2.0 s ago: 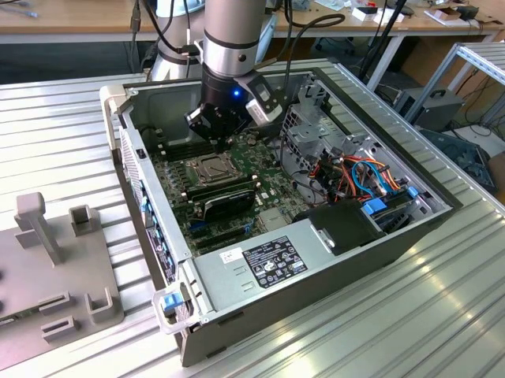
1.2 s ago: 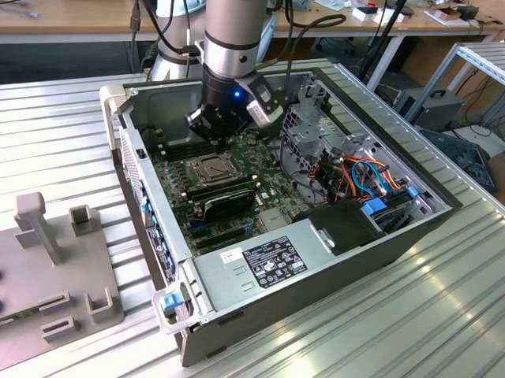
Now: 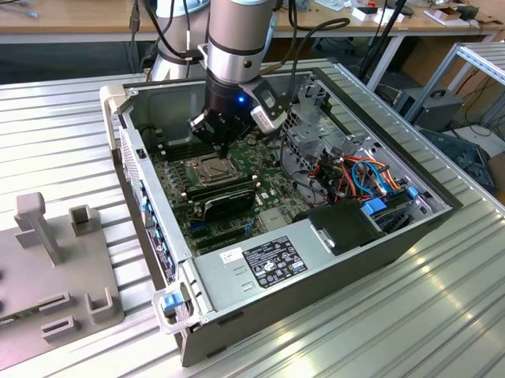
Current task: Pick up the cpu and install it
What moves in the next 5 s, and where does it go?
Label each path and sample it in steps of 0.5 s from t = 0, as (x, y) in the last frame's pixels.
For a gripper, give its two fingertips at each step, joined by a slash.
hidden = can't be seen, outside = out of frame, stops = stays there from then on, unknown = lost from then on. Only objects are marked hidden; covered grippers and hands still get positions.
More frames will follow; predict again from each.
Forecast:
gripper: (222, 155)/(222, 155) (222, 155)/(222, 155) (222, 155)/(222, 155) (223, 155)/(222, 156) (224, 158)/(224, 158) (225, 160)/(224, 160) (222, 161)/(221, 161) (220, 163)/(219, 163) (217, 164)/(217, 164) (215, 166)/(215, 166) (215, 167)/(214, 168)

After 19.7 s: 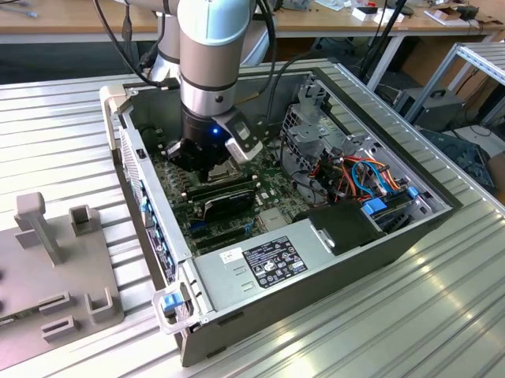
gripper: (203, 178)/(203, 178) (204, 176)/(203, 176) (204, 175)/(203, 175) (205, 175)/(204, 175) (204, 175)/(204, 175) (203, 171)/(202, 171) (204, 170)/(204, 170) (212, 168)/(212, 168) (219, 167)/(218, 167) (220, 165)/(220, 165) (220, 160)/(220, 160)

